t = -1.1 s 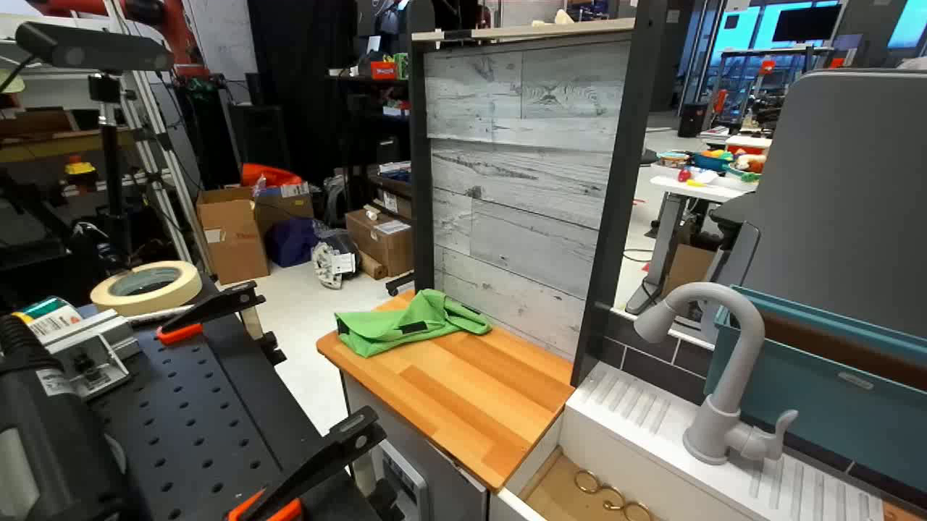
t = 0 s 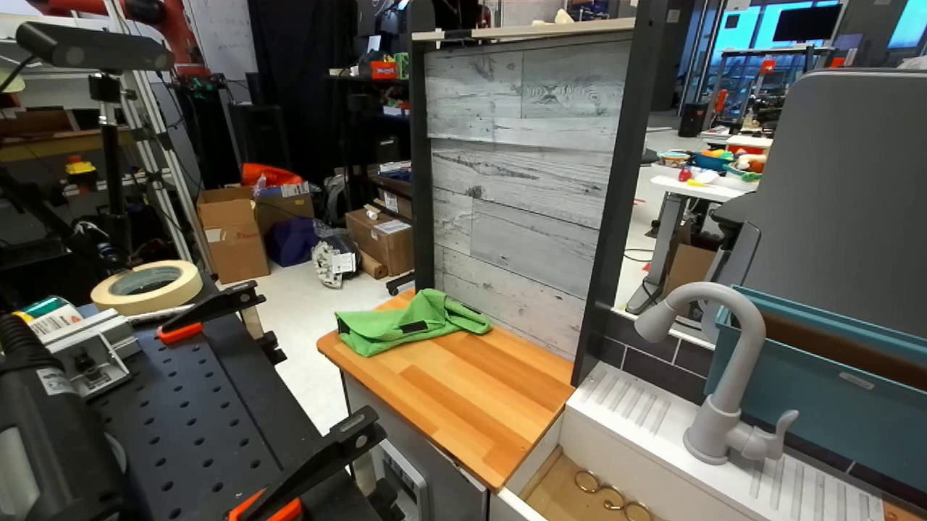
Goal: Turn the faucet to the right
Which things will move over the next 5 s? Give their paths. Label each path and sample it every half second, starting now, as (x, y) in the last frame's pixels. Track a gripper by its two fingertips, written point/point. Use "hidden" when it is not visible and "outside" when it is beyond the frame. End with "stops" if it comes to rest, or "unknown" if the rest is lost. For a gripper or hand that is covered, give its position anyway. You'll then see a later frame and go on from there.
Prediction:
gripper: outside outside (513, 62)/(565, 73) (560, 170)/(621, 149) (560, 165)/(622, 144) (591, 215)/(647, 188) (643, 250)/(661, 210) (631, 276)/(634, 225) (686, 303)/(683, 247) (694, 323)/(693, 270) (693, 314)/(691, 265)

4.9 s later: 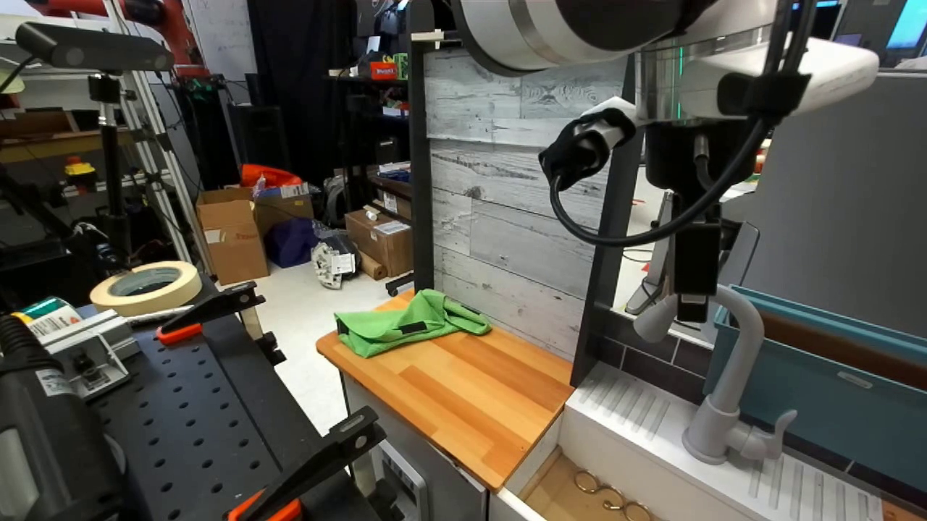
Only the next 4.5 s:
gripper: (692, 317)/(691, 267) (695, 314)/(696, 266) (694, 328)/(700, 287) (700, 322)/(702, 307) (703, 322)/(702, 309) (708, 336)/(700, 321) (723, 348)/(707, 334) (737, 355)/(717, 343) (740, 357)/(719, 345) (794, 355)/(725, 317)

